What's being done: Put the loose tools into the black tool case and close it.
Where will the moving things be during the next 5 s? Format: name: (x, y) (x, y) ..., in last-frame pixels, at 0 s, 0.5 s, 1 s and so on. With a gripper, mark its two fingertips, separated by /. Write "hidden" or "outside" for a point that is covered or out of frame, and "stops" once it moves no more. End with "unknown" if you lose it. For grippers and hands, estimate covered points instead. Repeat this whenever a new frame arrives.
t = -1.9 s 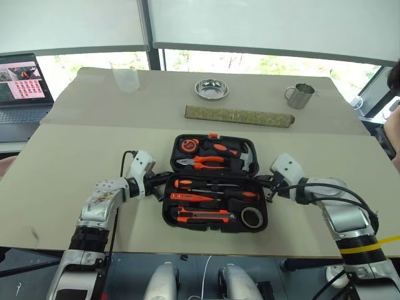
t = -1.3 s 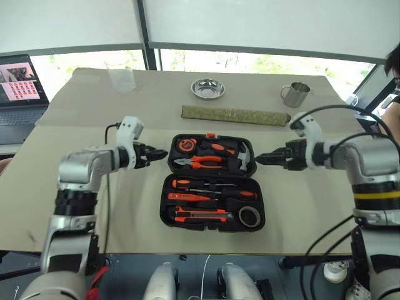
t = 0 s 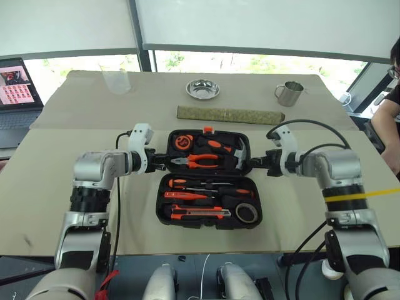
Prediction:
black tool case with orange latch: (209, 180) (206, 179) (202, 207) (205, 209) (206, 209) (202, 189) stops
left gripper: (176, 158)/(176, 161) (163, 159)/(164, 162) (143, 186)/(150, 200) (144, 169)/(144, 173) (164, 180)/(164, 182) (161, 188)/(161, 190) (171, 157)/(171, 159) (205, 171)/(205, 173) stops
right gripper: (244, 161)/(244, 164) (250, 165)/(249, 168) (263, 191)/(258, 205) (264, 227)/(263, 230) (240, 241)/(239, 243) (235, 197)/(235, 198) (246, 207)/(245, 208) (231, 212)/(231, 214) (228, 204)/(227, 206) (229, 202)/(222, 208) (229, 200)/(217, 211)

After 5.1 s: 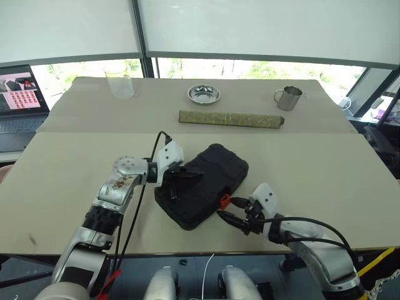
black tool case with orange latch: (201, 187) (200, 187) (198, 187) (197, 186) (197, 186) (196, 186) (196, 186) (193, 185) stops
right gripper: (229, 199)/(216, 211) (229, 200)/(217, 210) (227, 201)/(218, 209) (226, 200)/(218, 208) (229, 198)/(220, 208) (231, 196)/(221, 208) (225, 201)/(221, 206) (217, 201)/(216, 202) (217, 200)/(216, 201) (220, 199)/(219, 200) (220, 195)/(219, 197)

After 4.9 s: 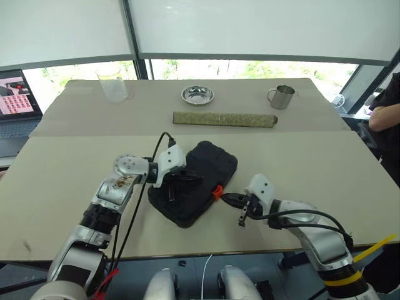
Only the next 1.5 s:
left gripper: (204, 177)/(204, 179) (201, 177)/(201, 179) (159, 165)/(166, 184) (124, 172)/(138, 195)
right gripper: (221, 196)/(220, 197) (217, 194)/(216, 196) (244, 186)/(236, 200) (260, 179)/(248, 206)

